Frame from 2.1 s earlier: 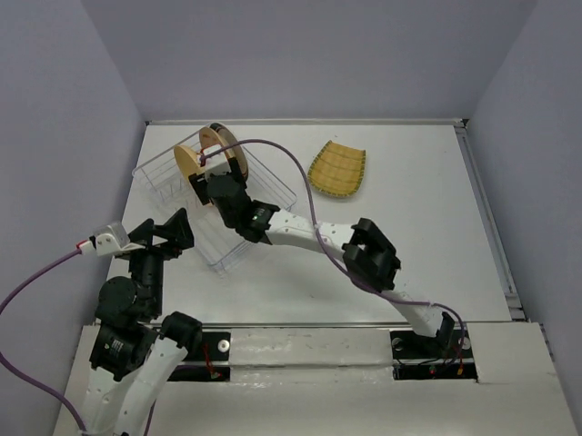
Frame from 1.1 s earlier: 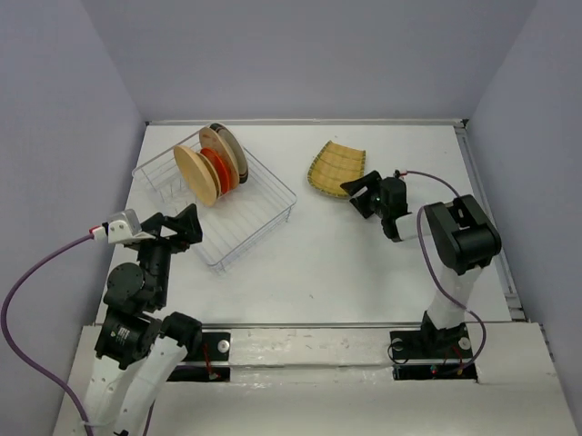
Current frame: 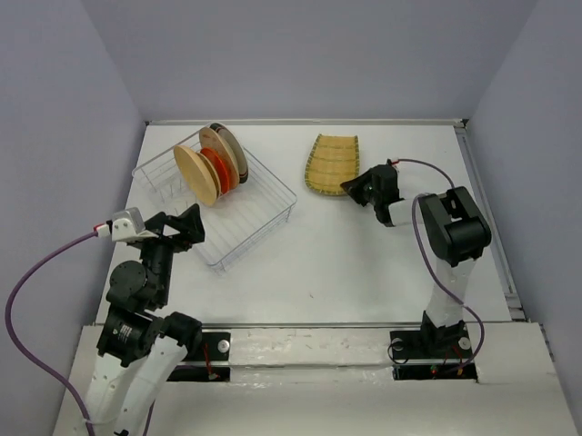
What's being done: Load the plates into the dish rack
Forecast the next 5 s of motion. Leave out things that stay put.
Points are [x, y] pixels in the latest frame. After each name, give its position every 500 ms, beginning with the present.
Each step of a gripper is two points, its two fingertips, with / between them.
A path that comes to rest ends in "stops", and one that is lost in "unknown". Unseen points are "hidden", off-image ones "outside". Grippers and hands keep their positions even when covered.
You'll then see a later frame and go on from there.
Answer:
woven yellow bamboo plate: [333, 165] [345, 145] [313, 199] [293, 233] [285, 225] [270, 205] [262, 200] [247, 181] [227, 121] [193, 170] [208, 192]
left gripper: [163, 212]/[197, 203] [196, 203]/[227, 203] [228, 198]/[257, 209] [261, 218]/[270, 222] [256, 216]/[262, 218] [238, 206]/[244, 207] [230, 205]/[235, 206] [202, 210]/[210, 209] [123, 215]/[144, 205] [120, 224]/[147, 208] [148, 199]/[183, 190]
right gripper: [340, 184]/[345, 189] [366, 165]/[369, 170] [346, 209]/[349, 212] [323, 233]/[326, 235] [312, 217]/[318, 217] [307, 216]/[321, 204] [283, 223]/[310, 204] [265, 202]/[270, 201] [246, 140]/[250, 141] [208, 173]/[212, 172] [218, 177]/[221, 175]

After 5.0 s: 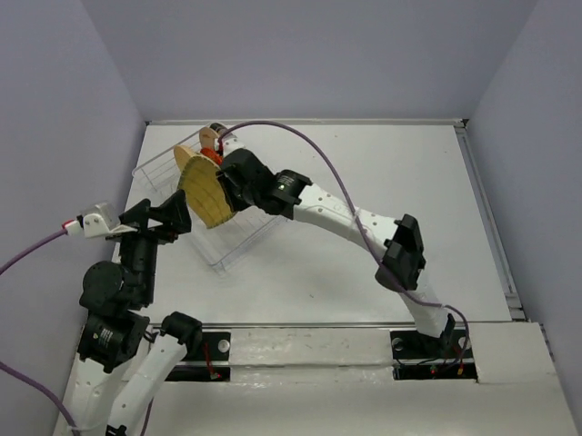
woven yellow bamboo plate: [207, 192] [234, 174] [236, 208] [248, 219] [258, 224] [249, 218] [213, 189] [169, 178] [180, 170] [182, 167] [179, 172]
left gripper: [147, 199]/[183, 190] [190, 173]/[226, 178] [212, 169]/[241, 181] [222, 186]/[234, 192] [226, 197]/[233, 199] [208, 196]/[219, 197] [146, 193]/[178, 186] [116, 208]/[151, 194] [125, 208]/[159, 196] [135, 207]/[167, 195] [137, 205]/[168, 194]
right gripper: [217, 177]/[221, 175] [259, 183]/[263, 184] [262, 209]/[266, 210] [269, 215]/[273, 216] [274, 214]/[278, 215] [260, 203]/[264, 205] [221, 172]/[226, 173] [179, 166]/[182, 167] [183, 170]/[187, 168] [185, 171]/[189, 170] [185, 177]/[188, 175]

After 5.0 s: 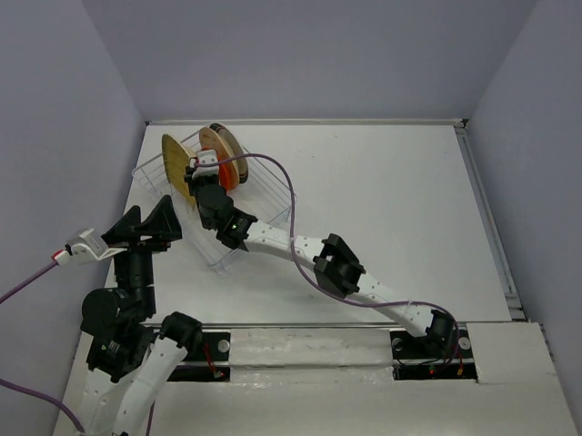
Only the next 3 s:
left gripper: [137, 205]/[168, 194] [137, 206]/[167, 194] [136, 206]/[167, 195] [136, 207]/[166, 196] [143, 206]/[174, 197] [161, 203]/[193, 198] [194, 203]/[224, 203]
right gripper: [185, 177]/[188, 175] [184, 178]/[187, 176] [179, 189]/[185, 186] [175, 193]/[205, 181] [212, 196]/[251, 181] [281, 206]/[317, 195] [349, 244]/[379, 241]

